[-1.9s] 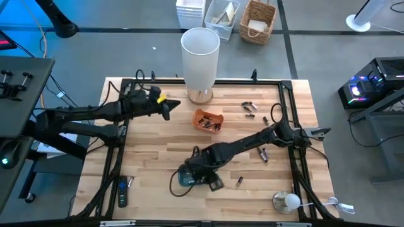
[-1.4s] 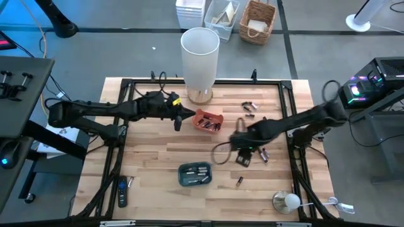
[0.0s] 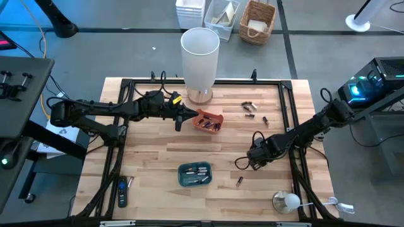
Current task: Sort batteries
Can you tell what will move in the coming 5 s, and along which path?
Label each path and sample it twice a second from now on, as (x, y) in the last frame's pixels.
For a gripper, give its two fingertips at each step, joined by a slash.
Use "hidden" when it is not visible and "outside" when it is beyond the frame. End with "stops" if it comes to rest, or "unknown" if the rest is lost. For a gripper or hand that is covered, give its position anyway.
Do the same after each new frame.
robot's left gripper: (199, 114)/(199, 114) (197, 112)/(197, 112) (195, 117)/(195, 117) (188, 142)/(188, 142) (184, 156)/(184, 156) (193, 138)/(193, 138) (194, 133)/(194, 133) (196, 128)/(196, 128) (197, 121)/(197, 121) stops
robot's right gripper: (261, 162)/(264, 160) (236, 163)/(237, 162) (204, 176)/(204, 175) (203, 175)/(204, 168) (225, 163)/(226, 155) (257, 152)/(263, 148) (265, 156)/(270, 151) (268, 153)/(269, 152) (267, 150)/(268, 149) (265, 138)/(270, 134) (264, 130)/(270, 127)

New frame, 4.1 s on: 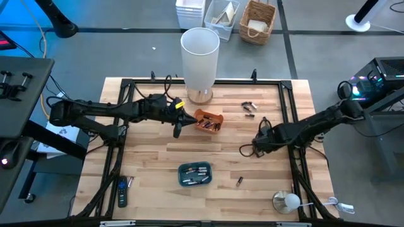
silver battery: hidden hidden hidden (273, 134) hidden hidden (275, 144) (275, 140) stops
robot's left gripper: (197, 121)/(197, 121) (197, 122)/(197, 122) (197, 123)/(197, 123) (197, 124)/(197, 124) (197, 124)/(197, 124) (195, 121)/(195, 121) (195, 119)/(195, 119) (194, 125)/(194, 125) (195, 119)/(195, 119) (195, 110)/(195, 110) (182, 90)/(182, 90)
robot's right gripper: (267, 148)/(268, 148) (265, 136)/(270, 130) (261, 131)/(267, 128) (261, 132)/(268, 131) (265, 134)/(271, 137) (265, 142)/(270, 144) (253, 129)/(258, 130) (257, 105)/(262, 105) (252, 108)/(256, 106) (254, 107)/(255, 107) (229, 118)/(230, 117)

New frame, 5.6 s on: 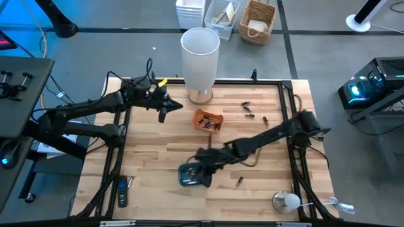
teal container: (194, 174) (194, 174) (194, 174) (194, 174) (198, 173) (203, 171) (205, 168) (206, 165) stops
robot's left gripper: (183, 106)/(183, 106) (186, 127)/(186, 127) (181, 136)/(181, 136) (169, 171)/(169, 171) (181, 177)/(181, 177) (187, 174)/(187, 174) (188, 169)/(188, 169) stops
robot's right gripper: (195, 176)/(195, 175) (194, 175)/(195, 172) (190, 173)/(189, 166) (188, 179)/(187, 172) (187, 175)/(186, 168) (190, 174)/(189, 167) (196, 169)/(196, 163) (193, 168)/(193, 164) (194, 169)/(194, 166) (196, 170)/(196, 164) (199, 170)/(199, 168)

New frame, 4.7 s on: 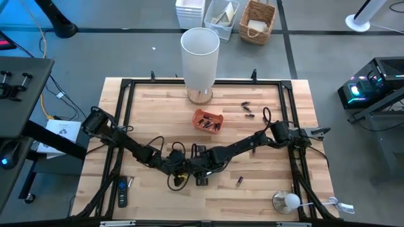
robot's left gripper: (191, 171)/(191, 171) (191, 171)/(191, 171) (190, 174)/(190, 174) (185, 158)/(185, 158) (173, 137)/(173, 137) (176, 128)/(176, 128) (183, 110)/(183, 110) (205, 101)/(205, 101) (203, 92)/(203, 92) (202, 93)/(202, 93) (185, 72)/(185, 72)
robot's right gripper: (198, 170)/(198, 167) (197, 168)/(197, 166) (195, 166)/(195, 164) (194, 169)/(194, 168) (198, 157)/(199, 156) (201, 115)/(202, 115) (204, 120)/(209, 117) (246, 112)/(251, 109) (247, 118)/(252, 114) (249, 122)/(250, 121) (222, 121)/(222, 121)

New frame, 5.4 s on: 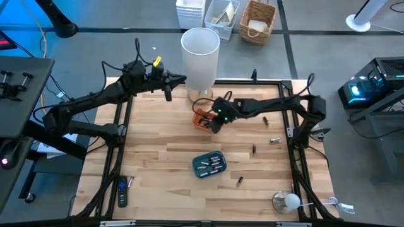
black and copper battery: (239, 182) (239, 182) hidden hidden hidden hidden hidden (210, 120) stops
black and copper battery: hidden (247, 109) (247, 109) (247, 109) (247, 109) hidden hidden (247, 109) (248, 113) (248, 117) (248, 122)
robot's right gripper: (212, 122)/(216, 119) (235, 145)/(240, 141) (238, 187)/(246, 187) (236, 183)/(242, 185) (239, 156)/(240, 156) (220, 119)/(221, 119) (213, 123)/(215, 121) (248, 99)/(254, 100) (244, 100)/(249, 103) (243, 106)/(248, 108) (239, 102)/(240, 102)

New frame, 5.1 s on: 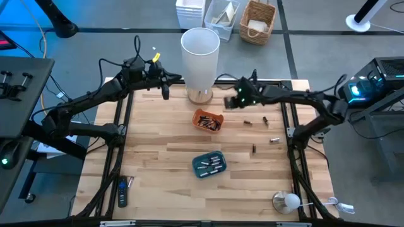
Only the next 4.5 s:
black and copper battery: (248, 123) (247, 129) hidden hidden hidden hidden hidden hidden hidden (246, 134)
robot's right gripper: (230, 104)/(231, 104) (212, 120)/(215, 119) (233, 128)/(238, 126) (256, 144)/(262, 143) (252, 150)/(259, 149) (251, 149)/(257, 149) (238, 151)/(243, 148) (238, 158)/(241, 155) (222, 122)/(223, 122) (214, 125)/(217, 122)

